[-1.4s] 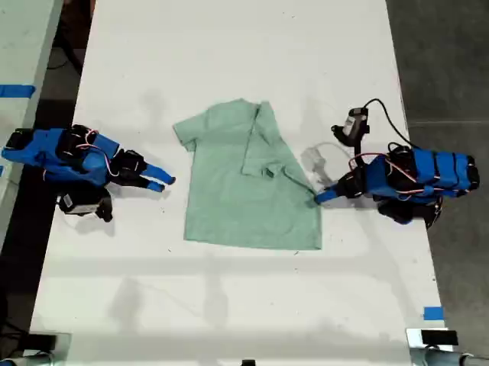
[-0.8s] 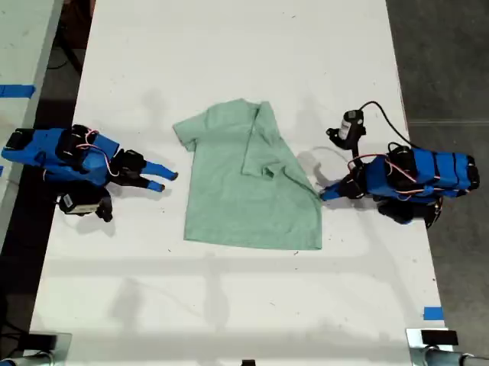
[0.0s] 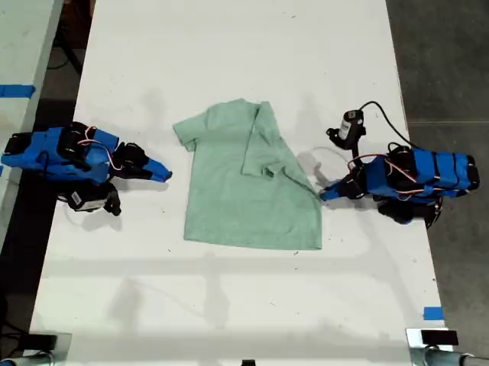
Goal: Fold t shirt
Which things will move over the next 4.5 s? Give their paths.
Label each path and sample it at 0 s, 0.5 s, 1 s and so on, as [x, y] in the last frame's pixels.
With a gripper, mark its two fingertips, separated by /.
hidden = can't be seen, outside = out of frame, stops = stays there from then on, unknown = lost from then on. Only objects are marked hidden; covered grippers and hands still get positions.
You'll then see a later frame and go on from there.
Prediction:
light green t-shirt: [247, 180] [247, 180] [247, 180] [247, 180] [249, 183] [251, 187] stops
robot's left gripper: [168, 181]/[169, 180] [167, 180]/[168, 180] [169, 167]/[169, 167] [185, 124]/[196, 122] [185, 129]/[186, 129] [242, 143]/[242, 143] [237, 144]/[248, 146] [160, 149]/[161, 145] [171, 161]/[174, 158] [171, 157]/[174, 154]

